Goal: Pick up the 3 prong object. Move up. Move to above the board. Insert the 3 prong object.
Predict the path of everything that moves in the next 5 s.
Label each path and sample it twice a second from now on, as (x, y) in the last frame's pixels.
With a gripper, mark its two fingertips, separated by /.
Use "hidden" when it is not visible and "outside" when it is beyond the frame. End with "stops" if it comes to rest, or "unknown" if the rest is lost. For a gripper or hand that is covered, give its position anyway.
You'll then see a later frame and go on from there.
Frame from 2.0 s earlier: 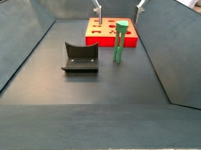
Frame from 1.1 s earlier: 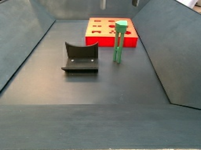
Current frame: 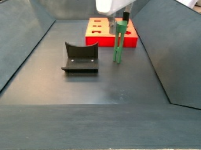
green three-prong object: (119, 41) (119, 41) (119, 41) (120, 41) (120, 41) (121, 40) (122, 35) (126, 22) (133, 9) (139, 1) (140, 0)
gripper: (114, 33)/(124, 24) (119, 38)/(128, 28) (120, 40)/(128, 29) (122, 38)/(127, 31) (123, 37)/(127, 32) (125, 36)/(129, 32) (125, 31)/(129, 27) (131, 16)/(135, 12) outside outside outside

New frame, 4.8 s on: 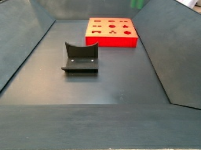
green three-prong object: (140, 0) hidden hidden hidden (112, 0) (109, 0) (107, 1) (107, 5) (110, 6) stops
gripper: outside outside outside outside outside outside outside outside outside stops

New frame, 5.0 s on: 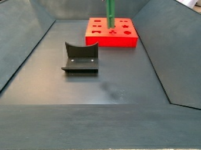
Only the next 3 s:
green three-prong object: (111, 8) (111, 9) (111, 11) (112, 13) (112, 15) (113, 19) (113, 23)
gripper: (105, 0)/outside (105, 3)/(114, 3) (106, 4)/(115, 3) (107, 5)/(116, 5) (107, 6)/(116, 6) (108, 13)/(116, 13) (108, 17)/(116, 17)

